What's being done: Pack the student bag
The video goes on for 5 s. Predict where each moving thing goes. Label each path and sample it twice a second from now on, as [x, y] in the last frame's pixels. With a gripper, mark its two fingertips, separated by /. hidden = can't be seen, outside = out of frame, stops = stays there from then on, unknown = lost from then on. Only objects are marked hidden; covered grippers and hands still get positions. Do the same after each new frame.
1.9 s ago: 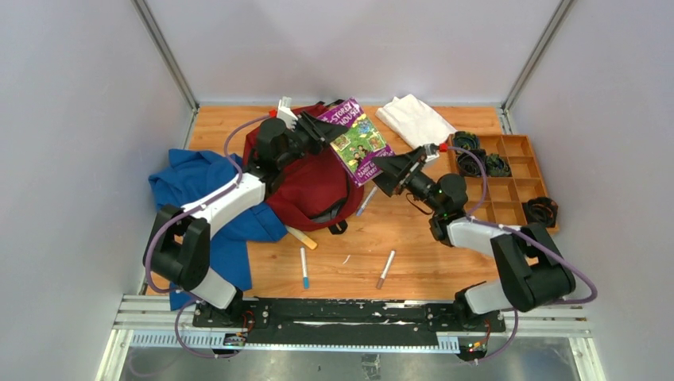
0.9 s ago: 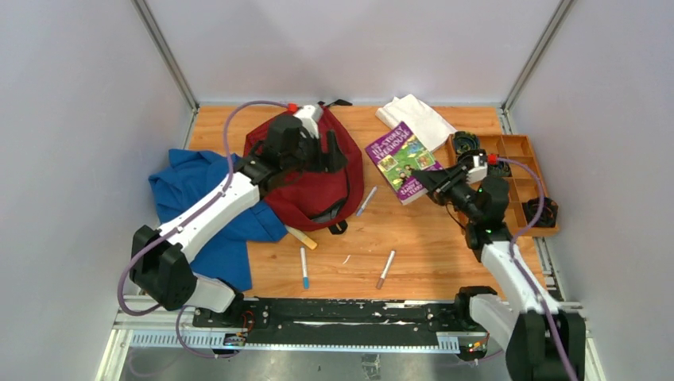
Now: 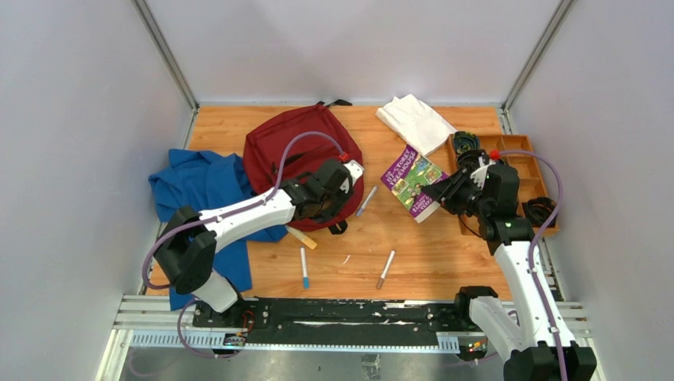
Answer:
purple paperback book: [416, 183] [401, 179] [371, 174] [340, 169] [317, 166] [310, 165] [305, 165] [303, 164] hidden hidden hidden
robot's left gripper: [326, 197]/[336, 206] [327, 159]/[327, 159] [310, 124]/[310, 124] [318, 129]/[318, 129] [323, 134]/[323, 134] [323, 138]/[323, 138] [320, 135]/[320, 135] [318, 134]/[318, 134] [319, 149]/[319, 149] [337, 170]/[337, 170] [313, 165]/[332, 172]
robot's right gripper: [423, 189]/[427, 192] [412, 187]/[415, 190] [368, 209]/[371, 211] [334, 179]/[336, 182] [315, 164]/[318, 169] [300, 149]/[306, 157] [301, 165]/[318, 179] [315, 183]/[328, 188] [345, 194]/[349, 194] [384, 228]/[390, 227] [386, 224]/[395, 223]

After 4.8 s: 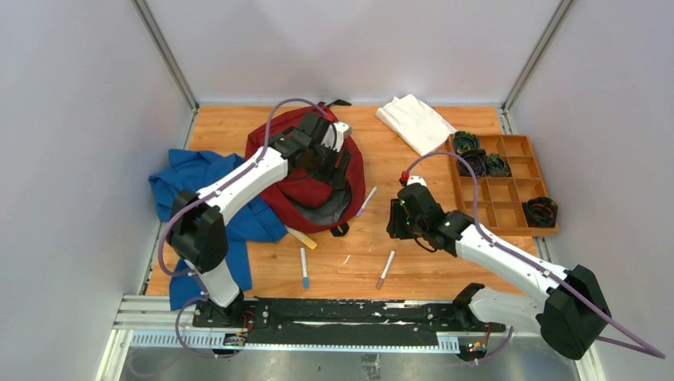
white marker with purple cap: [366, 201] [366, 201] [366, 201] [366, 201] [366, 201] hidden hidden hidden hidden hidden [378, 194]
robot's left gripper: [329, 176]/[345, 184] [256, 177]/[265, 174] [269, 179]/[277, 175] [268, 179]/[273, 177] [269, 180]/[269, 180] [276, 189]/[276, 189] [289, 190]/[289, 190] [288, 193]/[302, 192] [277, 189]/[290, 186] [284, 202]/[297, 196] [287, 204]/[297, 199]
robot's right gripper: [388, 228]/[397, 227] [382, 217]/[393, 215] [379, 219]/[389, 217] [378, 219]/[388, 218] [377, 220]/[386, 219] [364, 217]/[374, 216] [315, 200]/[322, 200] [306, 209]/[315, 211] [304, 202]/[310, 202] [303, 230]/[306, 230] [305, 234]/[307, 233]

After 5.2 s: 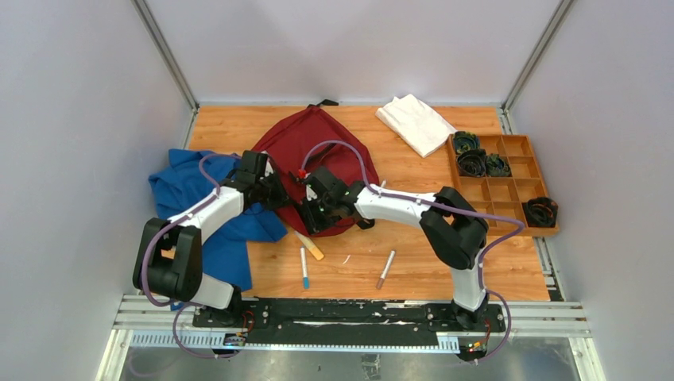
robot's right gripper: [306, 235]/[308, 234] [304, 230]/[309, 228] [289, 216]/[299, 215] [290, 213]/[298, 213] [295, 207]/[304, 207] [295, 206]/[306, 206] [296, 206]/[307, 207] [291, 204]/[298, 205] [297, 205]/[297, 205] stops

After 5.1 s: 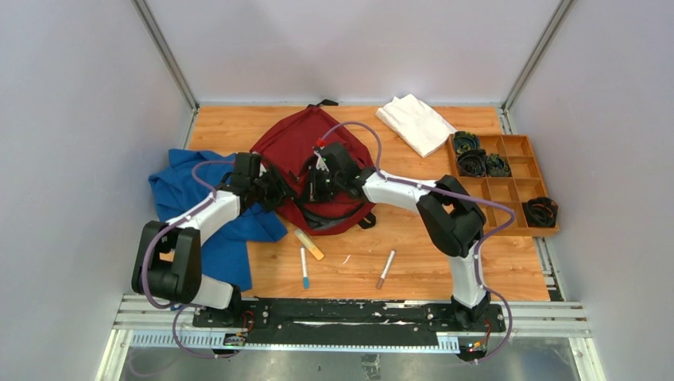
robot's left gripper: [285, 202]/[297, 193] [293, 194]/[293, 193] [285, 193]/[286, 192] [272, 173]/[272, 173] [274, 171]/[298, 167] [320, 182]/[338, 204] [324, 200]/[334, 219] [318, 202]/[318, 202] [295, 200]/[295, 200] [318, 177]/[337, 193] [352, 183]/[362, 191]
robot's right gripper: [298, 202]/[298, 202] [296, 206]/[296, 206] [315, 218]/[315, 218] [357, 196]/[357, 196] [352, 202]/[352, 202] [350, 202]/[350, 202] [350, 202]/[350, 202] [361, 197]/[361, 197] [369, 170]/[369, 170] [361, 160]/[361, 160] [361, 163]/[361, 163]

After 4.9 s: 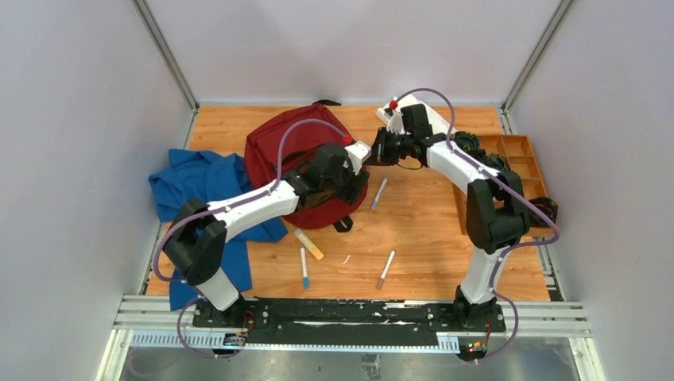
white marker with brown cap: [385, 269] [385, 269] [385, 269] [385, 269] [385, 269] [385, 269] [387, 270] [390, 271] [398, 255] [408, 232] [403, 212]
robot's left gripper: [349, 181]/[363, 192] [349, 193]/[349, 193] [342, 198]/[342, 198] [335, 198]/[335, 198] [360, 159]/[374, 170] [298, 143]/[326, 150] [264, 206]/[293, 207] [258, 207]/[288, 206] [282, 213]/[308, 212] [322, 203]/[345, 204] [287, 139]/[315, 140]
robot's right gripper: [361, 162]/[361, 162] [364, 162]/[364, 162] [360, 149]/[360, 149] [351, 139]/[351, 139] [375, 114]/[388, 118] [394, 181]/[410, 184] [388, 244]/[409, 245] [388, 269]/[396, 269] [398, 252]/[398, 252] [415, 234]/[415, 234] [404, 207]/[404, 207]

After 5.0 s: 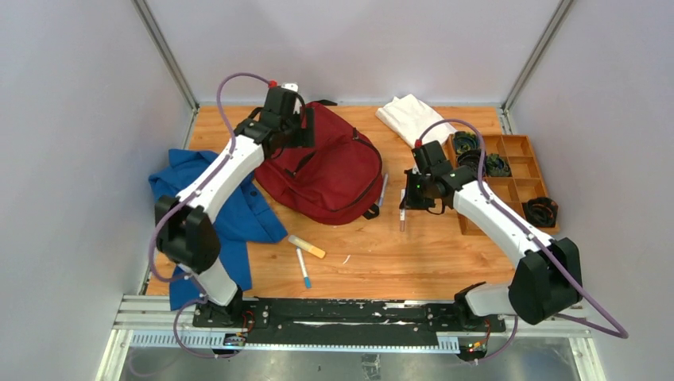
white marker with brown cap: [402, 211] [397, 205] [392, 200] [353, 170] [319, 159] [306, 155] [302, 152] [300, 156] hidden hidden hidden
robot's left gripper: [285, 139]/[313, 139] [286, 152]/[311, 156] [292, 148]/[296, 149] [301, 142]/[301, 142] [303, 141]/[303, 141] [302, 146]/[302, 146] [303, 146]/[303, 146] [303, 148]/[303, 148] [306, 160]/[306, 160] stops
robot's right gripper: [403, 207]/[403, 207] [400, 210]/[401, 210] [395, 203]/[395, 203] [358, 163]/[358, 163] [318, 157]/[318, 157] [306, 148]/[306, 148] [308, 133]/[308, 133] [309, 139]/[318, 148] [372, 163]/[385, 167] [384, 176]/[397, 179] [394, 190]/[395, 191]

